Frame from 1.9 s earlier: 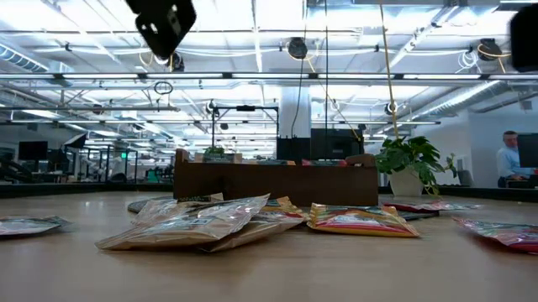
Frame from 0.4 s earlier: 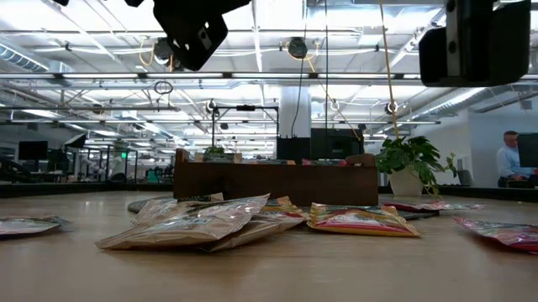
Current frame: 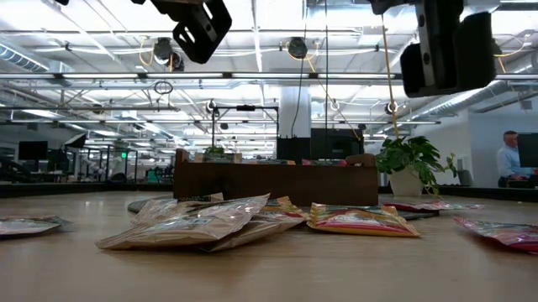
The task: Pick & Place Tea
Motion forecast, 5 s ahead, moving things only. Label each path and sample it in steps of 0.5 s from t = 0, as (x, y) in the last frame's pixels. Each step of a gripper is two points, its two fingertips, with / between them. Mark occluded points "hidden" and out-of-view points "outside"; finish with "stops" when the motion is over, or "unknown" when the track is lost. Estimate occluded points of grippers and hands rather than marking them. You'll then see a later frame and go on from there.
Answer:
beige Ahmad Tea packet: hidden (214, 9) (230, 35) (233, 39) (235, 43) (237, 46) (245, 47) (249, 67) (245, 84) (230, 107) (217, 142)
robot's left gripper: outside outside (255, 24)/(255, 23) (244, 28)/(243, 28) (257, 50)/(257, 50) (263, 39)/(263, 39) (270, 38)/(270, 37) (272, 41)/(272, 41) (225, 64)/(219, 57) (118, 139)/(98, 144) (98, 147)/(97, 147)
robot's right gripper: outside outside outside outside outside/(292, 19) (270, 17)/(266, 40) (266, 27)/(264, 40) (265, 41)/(265, 41) (270, 68)/(270, 68) (238, 74)/(238, 74) (231, 130)/(231, 130)

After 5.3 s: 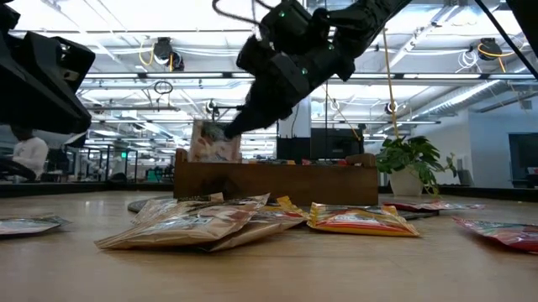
beige Ahmad Tea packet: (215, 147) (220, 172) (221, 174) (222, 174) (223, 174) hidden hidden hidden hidden hidden hidden
robot's left gripper: (103, 145)/(94, 147) (104, 147)/(103, 147) (107, 146)/(99, 148) (106, 147)/(99, 149) (104, 148)/(96, 150) (110, 147)/(102, 149) (108, 147)/(100, 149) (134, 104)/(128, 100) outside (337, 75)/(337, 75) (310, 62)/(307, 61)
robot's right gripper: (228, 133)/(228, 133) (235, 155)/(235, 155) (232, 154)/(233, 155) (226, 137)/(227, 138) (219, 126)/(222, 125) (231, 146)/(233, 145) (289, 43)/(285, 49) (528, 6)/(526, 7) (466, 82)/(465, 82) (417, 155)/(417, 155) (476, 151)/(476, 151)

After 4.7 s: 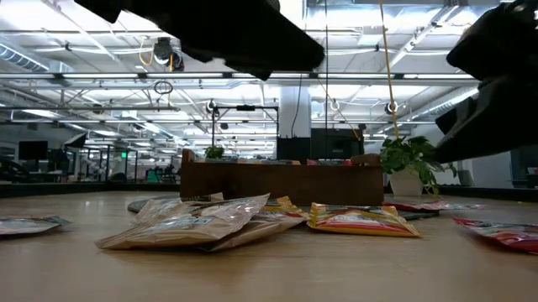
red strawberry tea packet: hidden hidden hidden (516, 223) (481, 221) (481, 220) (481, 218) (484, 220) (489, 221) (493, 221) (497, 221)
crimson tea packet: (508, 234) (508, 234) (503, 233) (471, 226) (411, 212) (405, 210) (398, 207) stops
robot's left gripper: (324, 71)/(321, 70) (320, 53)/(318, 51) (337, 29)/(335, 26) outside (514, 150)/(519, 149) (423, 217)/(425, 218) (465, 142)/(468, 143) (458, 190)/(460, 191) (453, 221)/(453, 221) (447, 225)/(448, 226) (447, 226)/(448, 227)
robot's right gripper: (435, 152)/(435, 152) outside outside outside (523, 218)/(523, 218) (467, 94)/(467, 94) (492, 145)/(483, 149) (511, 170)/(499, 174) (509, 151)/(502, 157) (495, 194)/(492, 202) (501, 200)/(497, 212)

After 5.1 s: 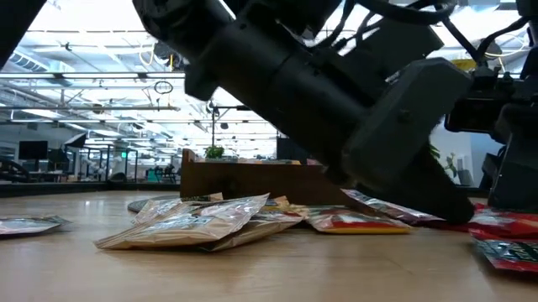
red strawberry tea packet: (498, 221) (503, 216) (507, 204) (471, 158) (391, 113) (350, 124) (337, 135) (343, 164) (342, 175) stops
wooden tea box: (282, 183) (282, 183) (282, 183) (282, 183) (282, 183) (282, 183) (282, 183) (290, 183) (294, 183) stops
robot's left gripper: (455, 231)/(455, 231) (460, 243)/(462, 245) (450, 215)/(459, 222) (394, 134)/(405, 139) (282, 185)/(257, 209) (222, 190)/(162, 223) (218, 182)/(170, 206) (218, 178)/(169, 202) (221, 175)/(176, 198) (237, 163)/(196, 190) (305, 128)/(314, 138)
robot's right gripper: (504, 202)/(499, 215) (505, 208)/(500, 215) (509, 197)/(509, 197) (467, 121)/(467, 121) (378, 76)/(378, 76) (336, 113)/(336, 113) (323, 115)/(323, 115) (336, 152)/(336, 152) (331, 156)/(327, 155) (320, 122)/(314, 120) (332, 27)/(330, 28)

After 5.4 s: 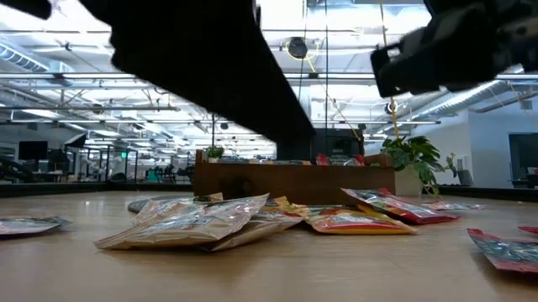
yellow tea packet: (355, 220) (352, 220) (350, 219) (348, 218) (347, 218) (356, 218) (368, 218) (370, 217) (373, 215) (371, 215) (368, 216)
crimson tea packet: (399, 206) (401, 207) (407, 209) (417, 210) (419, 211) (428, 212) (438, 214) (440, 213) (431, 204) (413, 205) (409, 207)
glossy beige tea packet: (187, 225) (180, 215) (165, 212) (136, 216) (112, 235) (108, 240) stops
glossy beige tea packet: (245, 230) (234, 227) (219, 227) (199, 233) (199, 238) stops
robot's left gripper: (315, 150)/(323, 161) (287, 221)/(293, 238) (270, 225)/(272, 244) (277, 224)/(278, 245) (338, 178)/(351, 189) (336, 225)/(347, 242) (324, 242)/(333, 260) (319, 255)/(328, 274) (327, 250)/(337, 267) (323, 261)/(332, 279) (313, 275)/(320, 295)
robot's right gripper: (378, 73)/(376, 74) (381, 114)/(381, 114) (355, 208)/(355, 208) (359, 182)/(359, 182) (352, 173)/(352, 173) (382, 207)/(382, 207) (385, 183)/(380, 185) (380, 190)/(373, 200) (382, 203)/(376, 214) (366, 200)/(361, 210) (349, 180)/(343, 188)

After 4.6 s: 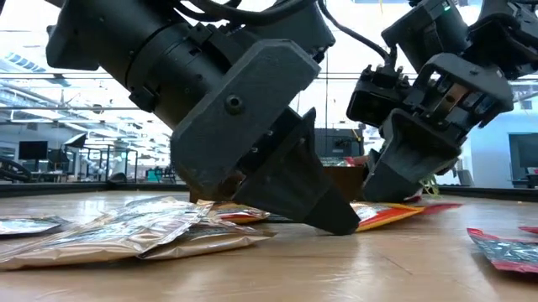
yellow tea packet: (370, 216) (368, 216) (368, 213) (371, 209) (377, 207) (374, 193) (332, 139) (305, 145) (277, 150) (282, 161) (284, 170)
crimson tea packet: (409, 206) (409, 207) (415, 212) (419, 216) stops
robot's left gripper: (318, 266)/(327, 286) (313, 276)/(320, 296) (313, 279)/(319, 300) (319, 275)/(326, 296) (327, 264)/(335, 284) (332, 238)/(337, 259) (266, 89)/(238, 83) (210, 132)/(164, 139) (200, 152)/(160, 159) (195, 152)/(157, 154) (198, 140)/(166, 142)
robot's right gripper: (359, 197)/(354, 206) (352, 191)/(347, 198) (362, 193)/(357, 202) (357, 180)/(351, 191) (360, 214)/(358, 217) (361, 182)/(361, 182) (327, 46)/(327, 46) (289, 79)/(289, 79) (286, 127)/(286, 127) (292, 139)/(292, 139) (300, 143)/(300, 144)

